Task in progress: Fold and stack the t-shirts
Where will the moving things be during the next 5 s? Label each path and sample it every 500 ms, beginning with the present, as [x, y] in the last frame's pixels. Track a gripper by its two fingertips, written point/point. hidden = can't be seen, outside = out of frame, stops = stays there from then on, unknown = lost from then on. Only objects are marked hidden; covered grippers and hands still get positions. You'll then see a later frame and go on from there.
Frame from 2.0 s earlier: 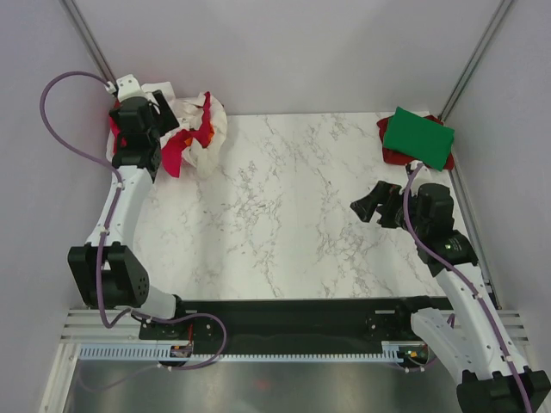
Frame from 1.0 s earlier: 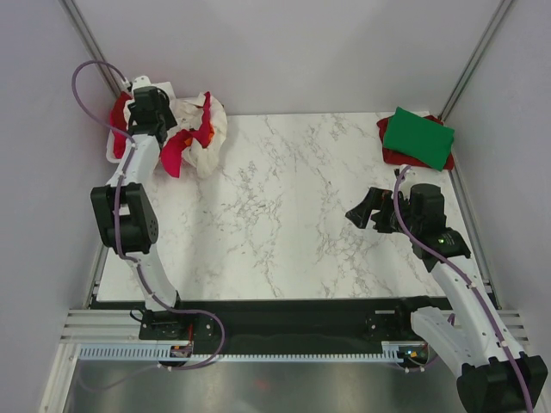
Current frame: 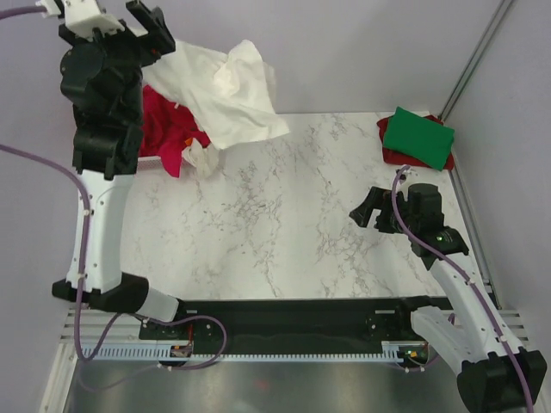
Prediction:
white Coca-Cola t-shirt: [215, 93] [252, 206] [252, 206] [253, 206] [255, 204] [257, 201] [268, 197] [292, 201] [298, 200] [304, 199] [309, 196]
robot's left gripper: [124, 24]/[165, 11] [201, 205]/[228, 200] [231, 235]/[254, 236] [184, 213]/[215, 206] [161, 228]/[191, 218] [159, 230]/[190, 220] [162, 228]/[192, 218] [195, 229]/[222, 226] [231, 255]/[256, 253] [247, 255]/[247, 255] [254, 171]/[265, 177]
robot's right gripper: [351, 214]/[375, 218] [356, 209]/[381, 215] [325, 229]/[349, 230] [253, 262]/[277, 250] [208, 277]/[232, 262] [236, 261]/[236, 261] [344, 154]/[353, 155] [346, 209]/[379, 212] [354, 228]/[382, 237] [361, 239]/[386, 252] [359, 237]/[383, 249]

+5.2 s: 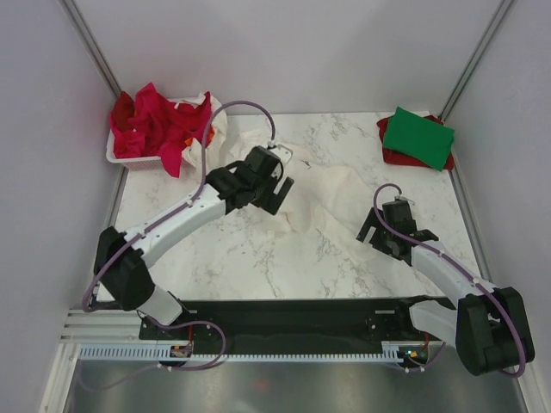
white Coca-Cola t-shirt: [310, 194] [304, 194] [304, 194] [305, 194] [295, 200] stops
robot's left gripper: [250, 188]/[275, 203] [244, 231]/[267, 236] [253, 245]/[278, 246] [266, 215]/[266, 215] [202, 202]/[233, 216] [232, 254]/[251, 258] [262, 264]/[280, 270] [265, 258]/[280, 263] [272, 258]/[272, 258] [257, 258]/[257, 258] [253, 264]/[253, 264]
robot's right gripper: [359, 237]/[383, 249] [358, 235]/[382, 246] [358, 235]/[383, 246] [358, 234]/[383, 245] [357, 232]/[382, 243] [357, 232]/[383, 243] [358, 232]/[383, 243] [358, 232]/[383, 243] [359, 232]/[384, 244] [370, 234]/[394, 250] [373, 240]/[373, 240]

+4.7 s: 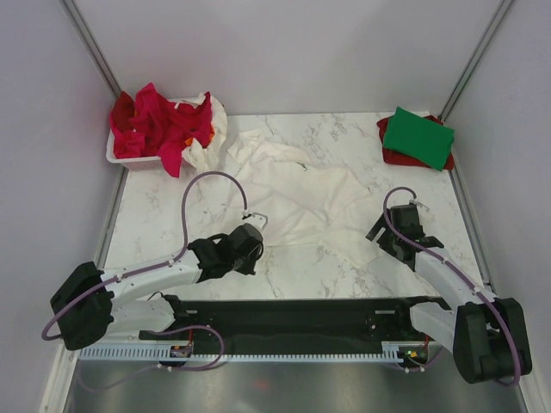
white Coca-Cola t-shirt: [294, 200] [294, 200] [352, 160] [413, 190] [413, 214] [430, 225] [430, 225] [400, 222] [387, 221] [373, 233] [355, 254]
robot's left gripper: [254, 262]/[254, 262] [255, 266]/[255, 266] [263, 260]/[263, 260] [251, 269]/[275, 283] [306, 251]/[326, 267] [367, 246]/[384, 265] [385, 257]/[387, 259] [343, 237]/[343, 237] [233, 168]/[233, 168] [177, 127]/[177, 127] [239, 185]/[239, 185]
robot's right gripper: [370, 236]/[391, 250] [371, 228]/[371, 228] [445, 62]/[445, 62] [452, 64]/[452, 64] [460, 109]/[460, 109] [516, 125]/[516, 125] [511, 128]/[511, 128] [513, 129]/[513, 129] [537, 140]/[537, 140] outside [453, 121]/[453, 121]

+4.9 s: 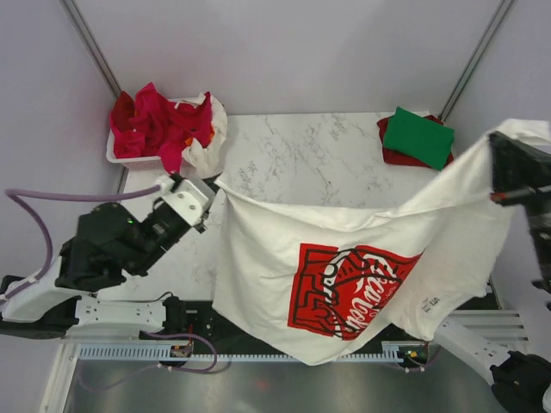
white Coca-Cola t-shirt: [362, 260] [309, 214] [323, 203] [336, 209] [334, 276] [322, 257] [310, 238] stops
robot's left gripper: [229, 174]/[229, 174] [238, 129]/[238, 129] [201, 63]/[201, 63] [215, 188]/[215, 188] [112, 216]/[112, 216] [181, 138]/[181, 138] [200, 149]/[223, 150] [192, 139]/[220, 139] [198, 215]/[221, 217] [197, 214]/[221, 220] [199, 218]/[221, 223]
robot's right gripper: [494, 127]/[494, 127] [387, 64]/[387, 64] [456, 54]/[456, 54] [424, 129]/[424, 129] outside [501, 42]/[501, 42] [364, 112]/[392, 114] [365, 111]/[393, 116] [347, 153]/[358, 157] [347, 151]/[356, 155] [347, 158]/[354, 161]

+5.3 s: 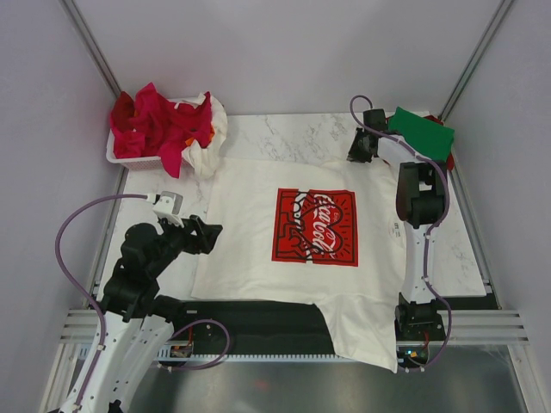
white Coca-Cola t-shirt: [308, 236] [308, 235] [308, 235] [308, 235] [308, 235] [309, 229] [312, 212] stops
robot's left gripper: [200, 220]/[221, 225] [200, 220]/[221, 225] [200, 221]/[221, 225] [215, 217]/[236, 216] [233, 169]/[253, 166] [236, 162]/[253, 158] [234, 146]/[250, 142] [237, 129]/[259, 125] [208, 197]/[233, 195] [209, 268]/[231, 262] [203, 276]/[218, 264]
robot's right gripper: [349, 159]/[351, 160] [325, 129]/[329, 130] [325, 143]/[341, 149] [347, 157]/[366, 162] [350, 165]/[369, 170] [342, 149]/[360, 155] [331, 128]/[349, 136] [341, 128]/[363, 136] [368, 140]/[396, 150] [347, 207]/[374, 212] [346, 214]/[373, 218]

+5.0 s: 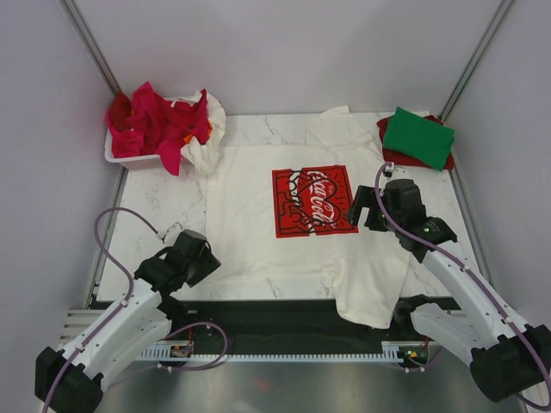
white Coca-Cola t-shirt: [312, 212] [312, 212] [312, 212] [312, 212] [312, 212] [312, 212] [312, 212] [311, 211] [310, 208] [308, 200] [308, 188]
robot's left gripper: [204, 274]/[218, 263] [204, 290]/[226, 278] [200, 283]/[220, 272] [215, 272]/[215, 272] [219, 261]/[219, 261] [220, 261]/[220, 261] [222, 262]/[222, 262] [222, 262]/[222, 262] [228, 254]/[228, 254] [215, 235]/[215, 235] [208, 221]/[208, 221]
robot's right gripper: [346, 214]/[373, 218] [346, 218]/[373, 221] [346, 219]/[374, 222] [351, 222]/[379, 227] [338, 269]/[366, 277] [345, 321]/[368, 316] [349, 322]/[369, 318] [364, 315]/[364, 315] [350, 283]/[350, 283] [366, 223]/[366, 223] [384, 183]/[384, 183]

